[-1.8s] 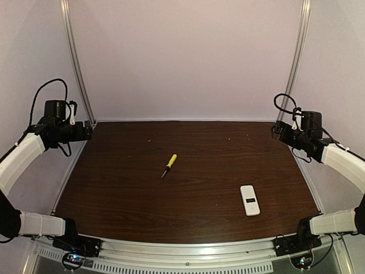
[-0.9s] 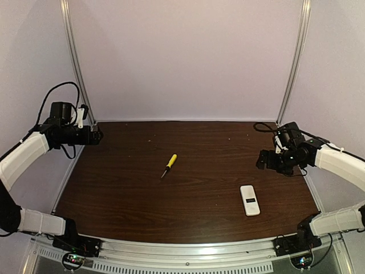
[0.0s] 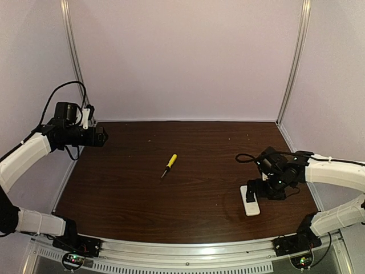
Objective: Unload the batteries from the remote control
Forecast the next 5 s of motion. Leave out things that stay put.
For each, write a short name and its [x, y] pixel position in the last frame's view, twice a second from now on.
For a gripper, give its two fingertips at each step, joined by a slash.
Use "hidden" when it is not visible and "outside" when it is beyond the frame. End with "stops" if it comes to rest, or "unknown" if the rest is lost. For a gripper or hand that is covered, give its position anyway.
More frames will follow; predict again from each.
white remote control: [250, 200] [250, 200] [250, 200] [250, 200] [249, 199] [244, 188] [233, 170] [222, 161] [214, 159] [208, 158] [204, 160]
white battery cover: [252, 211] [252, 211] [252, 211] [252, 211] [252, 211] hidden hidden hidden hidden [217, 167] [214, 168]
left gripper: [108, 137]/[109, 135] [105, 137]/[107, 135] [105, 137]/[106, 135] [105, 137]/[106, 135] [105, 137]/[106, 135] [106, 136]/[107, 134] [111, 137]/[112, 134] [127, 138]/[127, 135] [151, 138]/[152, 136] [174, 139]/[174, 136] [187, 146]/[187, 143]
right gripper: [249, 201]/[246, 196] [245, 210]/[244, 202] [245, 212]/[250, 206] [246, 214]/[255, 209] [247, 212]/[257, 209] [243, 202]/[252, 199] [232, 184]/[241, 180] [223, 175]/[232, 170] [218, 174]/[227, 166] [213, 174]/[222, 164] [210, 174]/[219, 164]

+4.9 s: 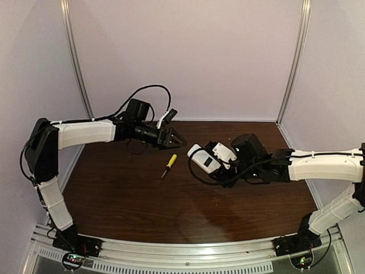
white remote control: [205, 160] [202, 158] [201, 158] [200, 159] [198, 160] [197, 160] [195, 161] [194, 160] [190, 156] [179, 152] [164, 153]
white battery cover: [214, 168] [212, 166] [211, 166] [210, 167] [208, 168] [207, 168] [205, 169] [204, 169] [200, 164] [190, 160] [175, 159]
left gripper: [186, 145]/[186, 142] [188, 150]/[191, 145] [191, 151]/[194, 147] [193, 153]/[197, 149] [195, 156]/[199, 151] [197, 158]/[200, 154] [196, 159]/[198, 157] [195, 158]/[196, 156] [190, 154]/[191, 153] [180, 152]/[180, 152] [167, 153]/[166, 153]
right gripper: [210, 175]/[220, 164] [207, 173]/[217, 162] [206, 173]/[216, 163] [206, 174]/[215, 163] [205, 174]/[213, 164] [204, 174]/[212, 164] [203, 176]/[211, 165] [200, 178]/[211, 165] [201, 173]/[214, 161] [204, 164]/[216, 155] [207, 158]/[217, 151]

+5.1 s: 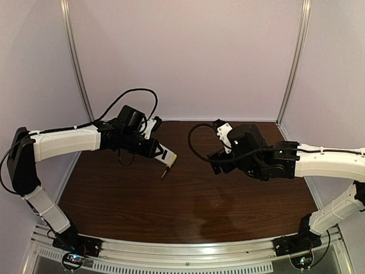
white remote control: [160, 152] [157, 152] [162, 146] [162, 139] [164, 141] [165, 142] [161, 143] [160, 144] stops
white battery cover: [171, 159] [171, 158] [177, 151] [177, 142] [179, 144] [180, 146] [176, 146] [175, 146] [175, 149] stops
left gripper: [164, 152]/[163, 153] [161, 152]/[160, 154] [164, 145]/[162, 147] [161, 137]/[160, 139] [162, 138]/[161, 141] [163, 139]/[162, 142] [159, 140]/[159, 143] [159, 141]/[158, 143] [159, 143]/[158, 146] stops
right gripper: [208, 157]/[217, 150] [211, 153]/[217, 148] [210, 145]/[214, 140] [218, 132]/[219, 129] [204, 128]/[205, 126] [190, 130]/[190, 128] [178, 136]/[179, 138] [174, 138]/[175, 141] [172, 142]/[173, 146] [172, 146]/[173, 151] [169, 150]/[172, 153]

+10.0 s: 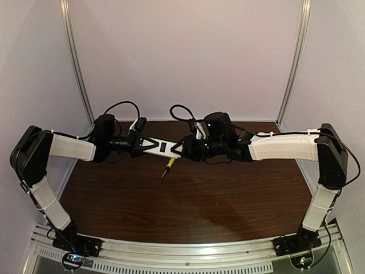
white battery cover: [176, 151] [176, 151] [176, 151] [177, 151] [178, 152] [180, 152] [181, 151] [182, 150] [192, 145] [214, 143] hidden
right gripper: [171, 150]/[172, 153] [171, 150]/[173, 153] [171, 150]/[172, 153] [172, 150]/[173, 153] [173, 151]/[175, 154] [175, 151]/[176, 154] [177, 151]/[178, 153] [178, 149]/[179, 151] [186, 144]/[188, 146] [210, 142]/[211, 144] [228, 145]/[230, 144]

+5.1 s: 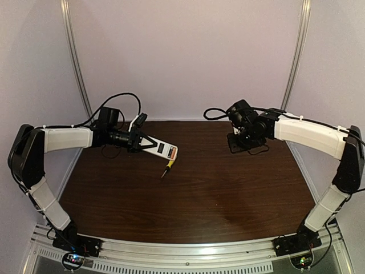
white remote control: [158, 148] [156, 150] [155, 151] [155, 152] [154, 152] [153, 153] [153, 155] [165, 161] [182, 170] [184, 174] [186, 175]
white battery cover: hidden [246, 161] [243, 167] [238, 169] [236, 170] stops
left gripper: [157, 145]/[156, 148] [155, 147]/[154, 150] [154, 149]/[153, 151] [153, 150]/[152, 152] [153, 150]/[152, 152] [153, 151]/[152, 153] [153, 152]/[152, 155] [166, 159]/[164, 161] [183, 168]/[181, 170] [185, 171]/[184, 174] [186, 173]/[185, 175]
right gripper: [230, 145]/[232, 144] [242, 159]/[244, 158] [241, 168]/[243, 166] [236, 170]/[238, 168] [233, 172]/[237, 170] [228, 168]/[233, 165] [224, 163]/[229, 159] [229, 159]/[230, 153] [232, 158]/[229, 151] [228, 160]/[226, 153] [226, 161]/[224, 155]

